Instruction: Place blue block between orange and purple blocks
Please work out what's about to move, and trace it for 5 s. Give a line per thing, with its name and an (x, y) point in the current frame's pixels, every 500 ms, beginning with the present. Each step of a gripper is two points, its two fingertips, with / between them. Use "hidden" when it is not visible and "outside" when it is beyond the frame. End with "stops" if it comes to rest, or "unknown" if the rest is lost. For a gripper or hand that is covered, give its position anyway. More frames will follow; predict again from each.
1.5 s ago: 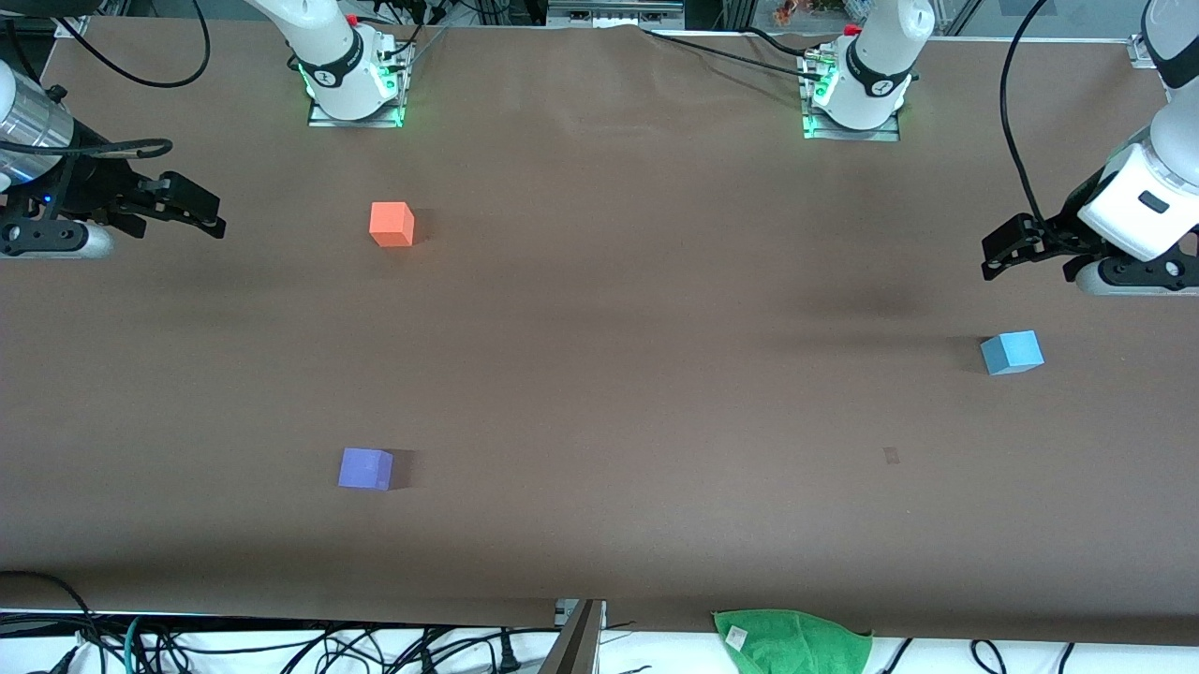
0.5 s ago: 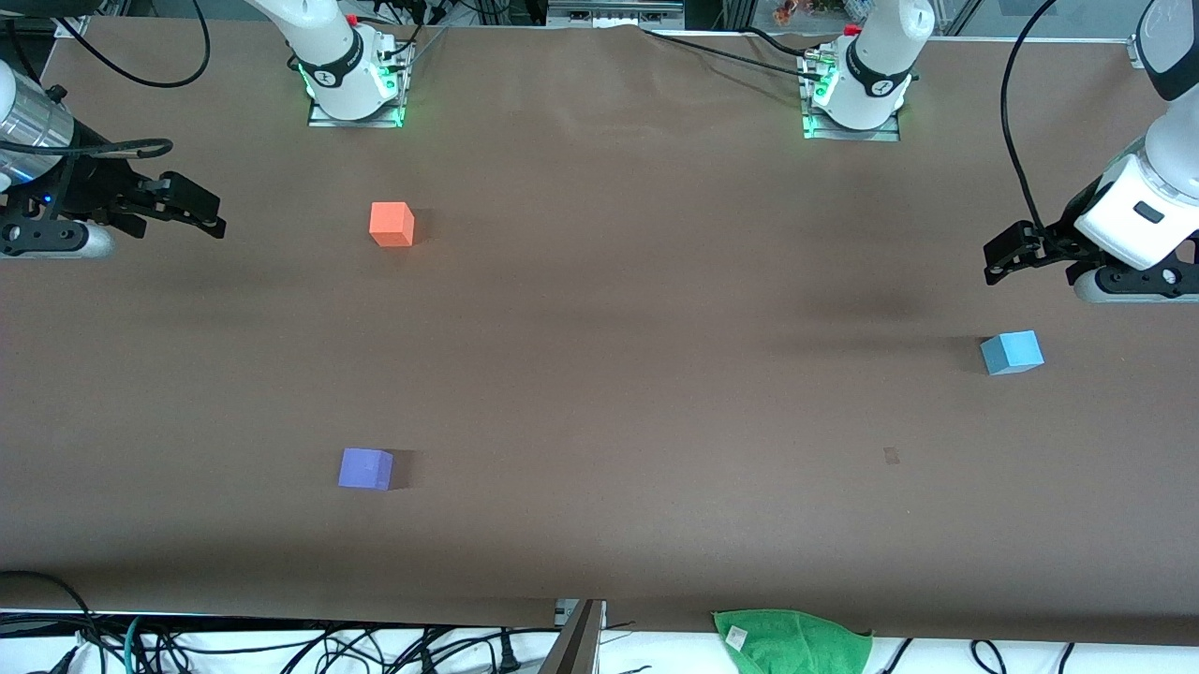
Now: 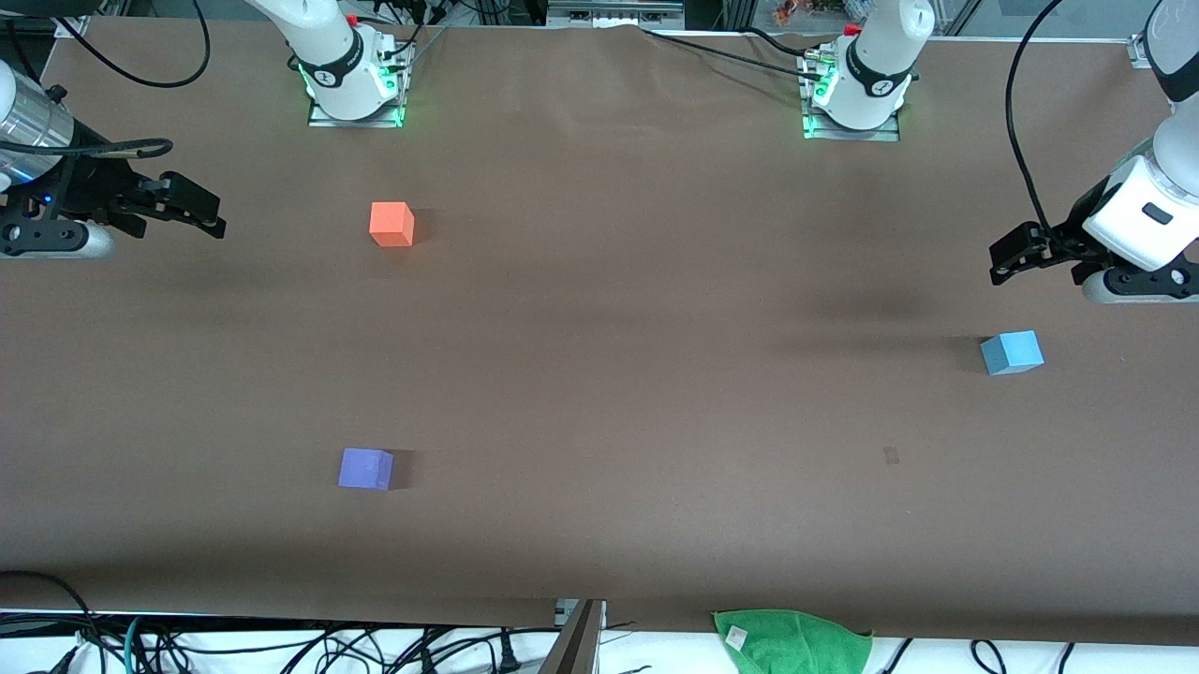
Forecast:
light blue block: (1012, 352) (1012, 352) (1012, 352) (1012, 352) (1012, 352) (1012, 352) (1011, 351) (1005, 347) (897, 330) (776, 313) hidden
robot's left gripper: (996, 277)/(1071, 276) (996, 277)/(1071, 275) (997, 264)/(1070, 262) (1035, 316)/(1099, 306) (1037, 371)/(1092, 365) (1002, 363)/(1052, 360) (995, 355)/(1032, 352) (1001, 358)/(1033, 358) (899, 338)/(935, 345) (674, 298)/(710, 298) (588, 304)/(620, 304)
robot's right gripper: (147, 231)/(219, 231) (147, 231)/(219, 231) (147, 230)/(219, 231) (148, 231)/(220, 231) (149, 231)/(221, 230) (150, 230)/(222, 230) (149, 227)/(221, 228) (141, 228)/(212, 229) (139, 228)/(211, 230) (129, 237)/(200, 241) (116, 265)/(190, 271)

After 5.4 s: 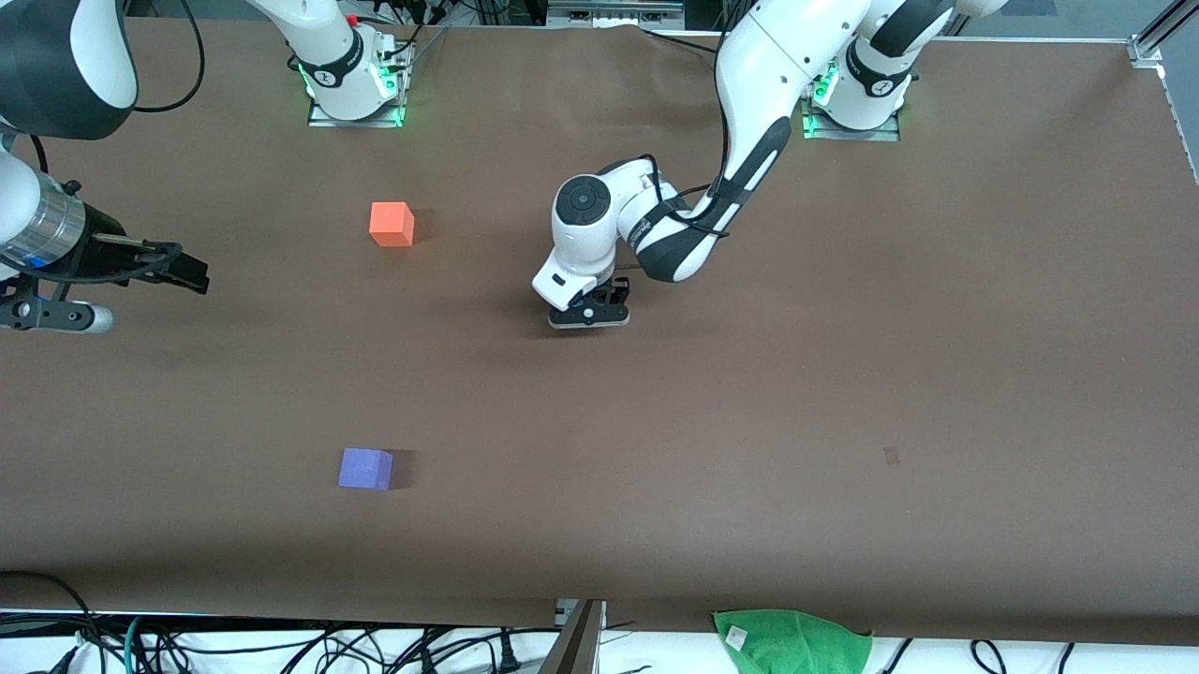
light blue block: hidden hidden (586, 309) (586, 309) (586, 309) (586, 309) (586, 309) (572, 312) (458, 338) (391, 328) (389, 332)
robot's left gripper: (572, 309)/(603, 307) (573, 309)/(624, 303) (742, 288)/(808, 270) (916, 276)/(992, 265) (971, 254)/(1049, 261) (980, 233)/(1058, 239) (978, 228)/(1055, 230) stops
robot's right gripper: (132, 279)/(202, 286) (153, 289)/(221, 295) (250, 314)/(313, 312) (422, 314)/(479, 312) (530, 315)/(581, 314) (557, 312)/(606, 308) (570, 310)/(618, 306) (568, 316)/(598, 314) (447, 337)/(480, 336) (372, 326)/(402, 324) (373, 332)/(402, 330)

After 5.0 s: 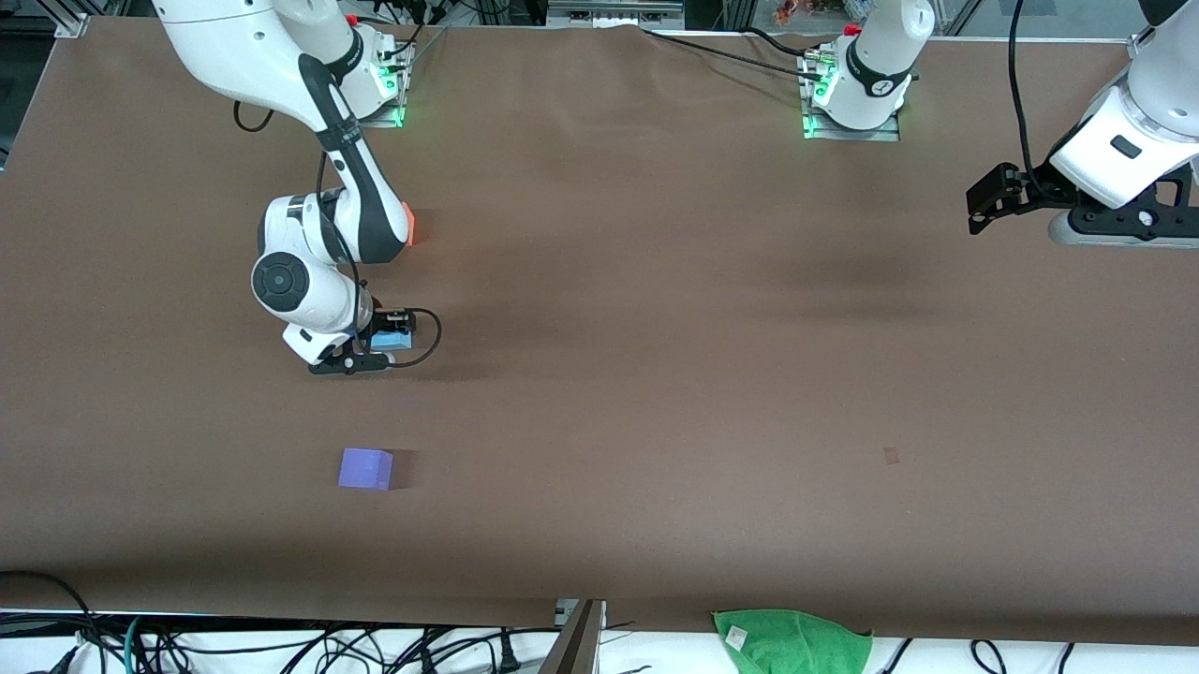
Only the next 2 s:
robot's right gripper: (373, 332)/(403, 330) (358, 340)/(402, 338) (336, 359)/(388, 357) (222, 333)/(280, 332) (153, 254)/(218, 250)

